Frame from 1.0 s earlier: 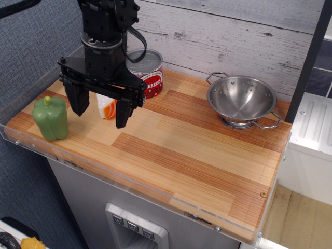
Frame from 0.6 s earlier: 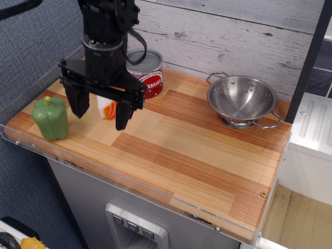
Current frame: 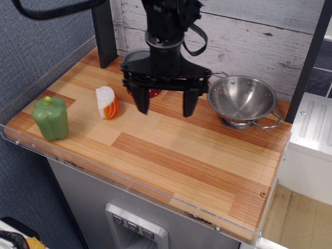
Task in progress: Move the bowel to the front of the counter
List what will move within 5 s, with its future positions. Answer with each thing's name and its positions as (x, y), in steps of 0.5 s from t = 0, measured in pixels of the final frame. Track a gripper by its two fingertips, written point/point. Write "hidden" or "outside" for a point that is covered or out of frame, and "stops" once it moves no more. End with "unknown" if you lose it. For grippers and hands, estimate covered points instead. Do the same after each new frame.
steel colander bowl: (242, 101) (242, 101) (243, 101) (244, 102) (239, 114) (233, 129) (226, 144) (205, 155) (190, 164) (183, 168) (183, 168)
black robot gripper: (144, 113)/(187, 116) (178, 114)/(218, 110) (193, 118)/(225, 113) (209, 121)/(232, 116) (205, 132)/(223, 127) (197, 144)/(211, 140) (189, 157)/(199, 153) (168, 175)/(178, 171) (154, 184)/(164, 180) (139, 181)/(165, 172) (133, 158)/(178, 151)

